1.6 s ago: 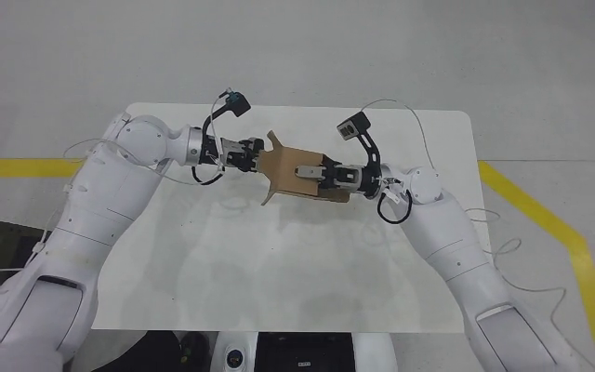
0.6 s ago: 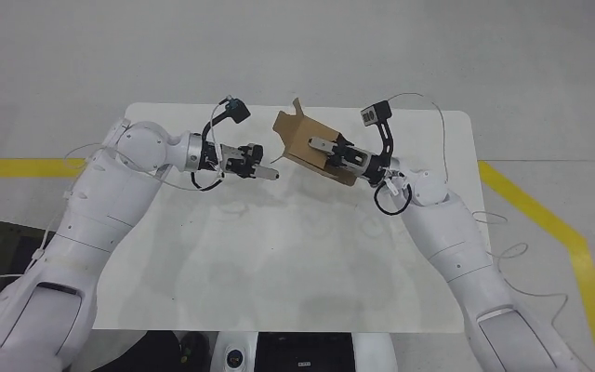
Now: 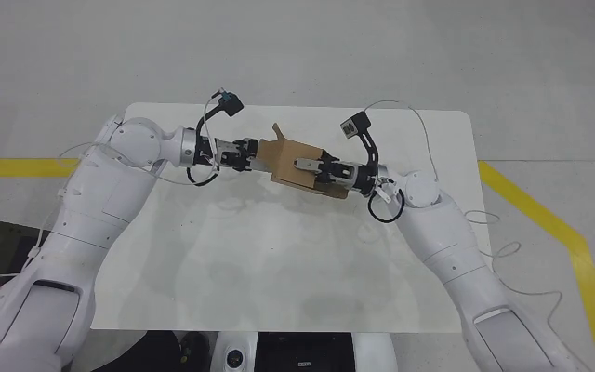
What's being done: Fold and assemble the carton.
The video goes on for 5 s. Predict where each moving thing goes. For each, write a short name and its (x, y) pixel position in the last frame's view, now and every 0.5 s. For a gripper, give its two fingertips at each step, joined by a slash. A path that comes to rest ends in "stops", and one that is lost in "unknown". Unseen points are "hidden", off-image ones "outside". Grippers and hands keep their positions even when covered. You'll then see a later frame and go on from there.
brown cardboard carton: (299, 166) (299, 168) (299, 169) (298, 176) (290, 188) (295, 175) (290, 175) (295, 174) (299, 174) stops
robot's left gripper: (257, 151)/(273, 169) (259, 154)/(274, 172) (260, 154)/(275, 174) (240, 133)/(258, 144) (248, 138)/(266, 151) (251, 141)/(266, 154) (256, 147)/(271, 162) (256, 146)/(271, 163) (249, 143)/(264, 156) (252, 140)/(267, 159) (241, 144)/(262, 161)
robot's right gripper: (294, 162)/(294, 163) (291, 164)/(291, 164) (290, 165)/(290, 165) (293, 178)/(293, 178) (285, 186)/(285, 186) (291, 173)/(291, 173) (286, 173)/(286, 173) (283, 175)/(283, 175) (297, 168)/(296, 168) stops

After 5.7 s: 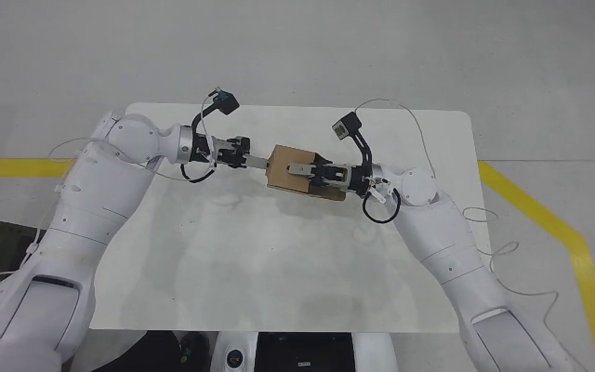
brown cardboard carton: (297, 171) (294, 171) (292, 171) (291, 171) (290, 172) (290, 172) (292, 171) (293, 170) (298, 171) (299, 177) (298, 188)
robot's left gripper: (249, 149)/(268, 166) (255, 152)/(271, 167) (258, 155)/(273, 169) (261, 158)/(272, 164) (268, 162)/(277, 167) (263, 162)/(272, 166) (264, 161)/(270, 164) (262, 163)/(269, 168) (266, 163)/(274, 169) (242, 135)/(254, 151) (240, 126)/(252, 174)
robot's right gripper: (287, 168)/(287, 168) (282, 169)/(282, 169) (282, 168)/(282, 168) (283, 169)/(283, 169) (282, 169)/(282, 169) (284, 169)/(283, 169) (283, 168)/(283, 168) (285, 166)/(285, 166) (284, 167)/(283, 167) (289, 175)/(289, 175) (286, 186)/(286, 186)

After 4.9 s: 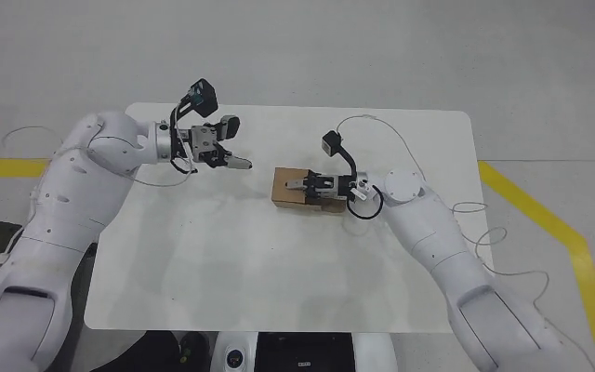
brown cardboard carton: (297, 188) (303, 191) (306, 187) (308, 186) (308, 186) (308, 185) (299, 185) stops
robot's left gripper: (238, 125)/(250, 169) (249, 145)/(256, 204) (263, 162)/(263, 221) (271, 152)/(281, 207) (275, 157)/(288, 211) (277, 158)/(290, 212) (275, 154)/(287, 205) (273, 155)/(280, 208) (274, 154)/(280, 207) (279, 154)/(285, 207) (282, 156)/(287, 208)
robot's right gripper: (285, 185)/(285, 185) (293, 174)/(297, 187) (316, 164)/(317, 176) (323, 171)/(326, 175) (334, 175)/(334, 175) (338, 192)/(338, 193) (320, 191)/(320, 191) (311, 190)/(311, 190) (315, 182)/(315, 183) (318, 202)/(319, 202) (310, 197)/(310, 197)

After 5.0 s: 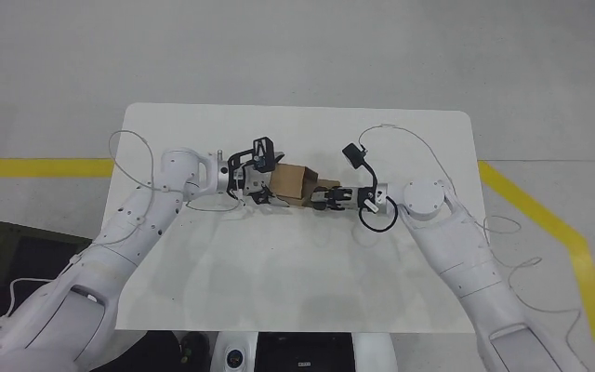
robot's right gripper: (310, 197)/(310, 197) (298, 193)/(298, 193) (299, 188)/(299, 188) (323, 179)/(323, 179) (320, 175)/(320, 175) (309, 182)/(309, 182) (296, 186)/(297, 186) (288, 190)/(288, 190) (288, 188)/(288, 188) (309, 176)/(309, 176) (336, 184)/(339, 186)

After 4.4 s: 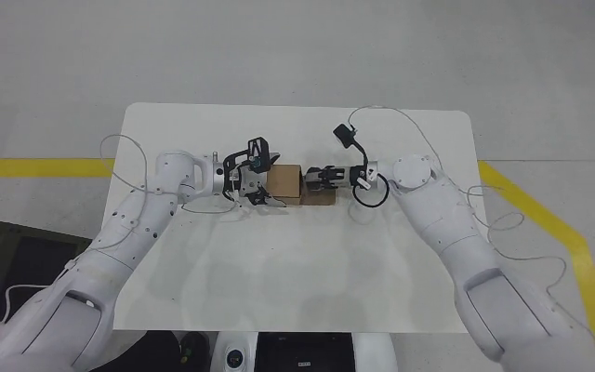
robot's right gripper: (304, 178)/(304, 178) (333, 180)/(335, 181) (333, 192)/(339, 195) (321, 191)/(328, 194) (307, 184)/(314, 187) (296, 180)/(304, 184) stops

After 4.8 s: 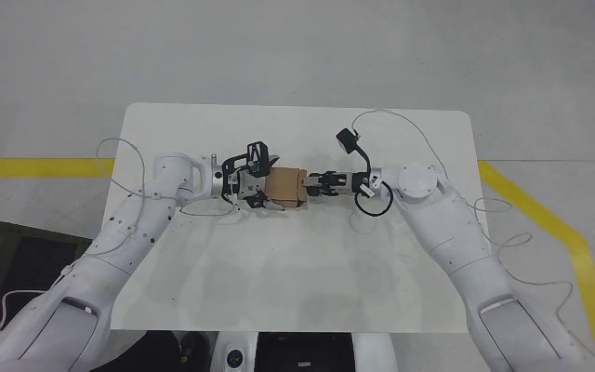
robot's left gripper: (277, 159)/(283, 212) (277, 158)/(282, 211) (277, 158)/(282, 211) (275, 158)/(281, 211) (276, 158)/(282, 211) (277, 158)/(282, 211) (276, 157)/(282, 210) (264, 146)/(274, 199) (223, 104)/(246, 153) (195, 69)/(226, 115) (177, 53)/(212, 97)
robot's right gripper: (302, 182)/(305, 184) (296, 183)/(298, 185) (294, 180)/(297, 183) (306, 179)/(307, 180) (302, 187)/(302, 188) (295, 187)/(295, 187) (299, 184)/(299, 184) (316, 170)/(317, 170) (355, 155)/(357, 142) (393, 139)/(414, 114) (412, 125)/(446, 100)

